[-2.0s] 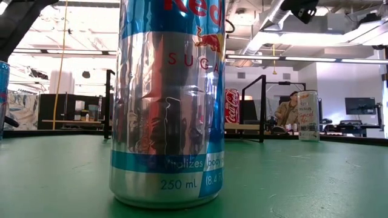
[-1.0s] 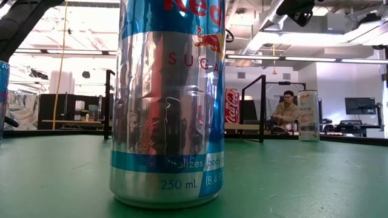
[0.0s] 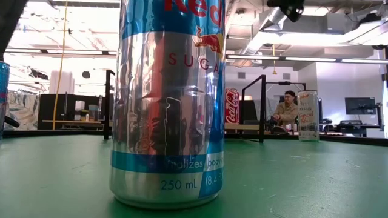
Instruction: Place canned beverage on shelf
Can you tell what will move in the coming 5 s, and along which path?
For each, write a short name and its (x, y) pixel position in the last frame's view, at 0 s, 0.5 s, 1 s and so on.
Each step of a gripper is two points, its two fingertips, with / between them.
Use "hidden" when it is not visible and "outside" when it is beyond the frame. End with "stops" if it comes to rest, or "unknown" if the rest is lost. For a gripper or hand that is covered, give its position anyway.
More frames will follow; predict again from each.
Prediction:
robot's left gripper: (163, 28)/(166, 16) (137, 5)/outside outside (108, 1)/outside (111, 17)/(111, 17) (113, 22)/(113, 22) stops
robot's right gripper: (268, 5)/(267, 6) outside (178, 3)/(178, 4) (171, 18)/(172, 21) (172, 44)/(178, 58) (164, 59)/(172, 70) (163, 65)/(173, 74) (162, 80)/(173, 85) (168, 82)/(177, 86) (192, 78)/(200, 82) (196, 80)/(202, 84)

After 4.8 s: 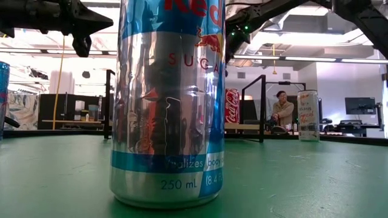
robot's left gripper: (112, 21)/(112, 21) (112, 21)/(112, 21) (112, 22)/(112, 22) (112, 22)/(112, 22) (112, 22)/(112, 22) (112, 22)/(112, 22) (110, 18)/(110, 18) (108, 20)/(108, 20) (65, 13)/(64, 11) (19, 40)/(5, 15) (33, 57)/(18, 38)
robot's right gripper: (196, 81)/(202, 84) (198, 88)/(203, 91) (196, 88)/(201, 91) (197, 89)/(203, 91) (197, 89)/(203, 91) (195, 83)/(201, 85) (202, 52)/(206, 57) (246, 8)/(245, 24) outside outside/(271, 10) outside/(270, 9)

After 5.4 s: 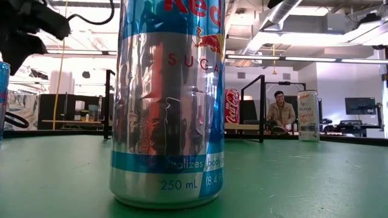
blue and silver Red Bull can: (0, 101) (0, 101) (0, 100) (28, 82) (51, 92) (64, 99) (70, 101) (74, 102) (78, 103) stops
robot's left gripper: (9, 73)/outside outside outside (29, 65)/(23, 52) (64, 75)/(44, 66) (77, 81)/(53, 74) (86, 83)/(50, 71) (60, 78)/(40, 63) (57, 62)/(54, 44) (52, 61)/(66, 47) (67, 66)/(86, 55)

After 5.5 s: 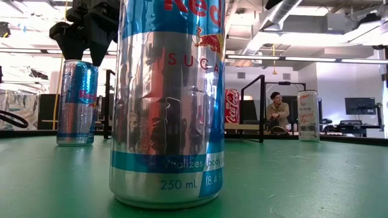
blue and silver Red Bull can: (78, 103) (78, 103) (85, 98) (122, 73) hidden hidden hidden hidden hidden hidden hidden
robot's left gripper: (76, 74)/(97, 66) (74, 80)/(96, 75) (78, 83)/(92, 80) (119, 59)/(129, 48) (157, 58)/(164, 53) (165, 82)/(167, 80) (167, 88)/(169, 87) (171, 88)/(174, 87) (170, 89)/(174, 87) (170, 66)/(175, 62) (156, 41)/(163, 35)
robot's right gripper: outside/(268, 10) (272, 2)/(267, 12) (272, 3)/(267, 12) (273, 3)/(267, 12) (270, 14)/(267, 21) (250, 11)/(255, 20) (247, 19)/(252, 25) (248, 23)/(252, 28) (248, 22)/(250, 27) (249, 23)/(250, 26) (237, 30)/(238, 33)

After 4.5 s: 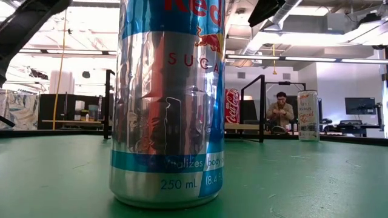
robot's left gripper: (170, 66)/(175, 62) (156, 41)/(163, 35) (128, 44)/(136, 40) (113, 42)/(122, 36) (112, 42)/(120, 36) (112, 43)/(120, 37) stops
robot's right gripper: (249, 23)/(250, 26) (237, 30)/(238, 33) (197, 47)/(199, 52) (173, 68)/(177, 73) (169, 77)/(174, 81) (170, 78)/(175, 83) (170, 78)/(175, 82) (170, 79)/(176, 84) (174, 83)/(183, 87) stops

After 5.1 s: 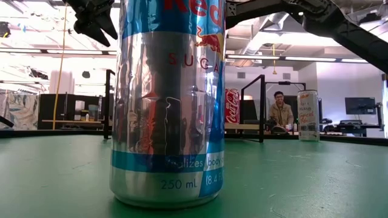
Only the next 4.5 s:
robot's left gripper: (111, 44)/(117, 38) (109, 45)/(116, 39) (109, 46)/(116, 39) (109, 46)/(116, 39) (110, 45)/(117, 38) (111, 45)/(118, 36) (113, 41)/(120, 28) (113, 19)/(114, 0) (107, 39)/(107, 18) (119, 23)/(118, 1)
robot's right gripper: (173, 83)/(184, 87) (173, 83)/(184, 87) (172, 84)/(186, 88) (173, 72)/(188, 78) (182, 49)/(195, 57) (212, 41)/(221, 49) (254, 19)/(259, 31) (286, 17)/(298, 38) (308, 46)/(332, 53) (292, 74)/(314, 73)

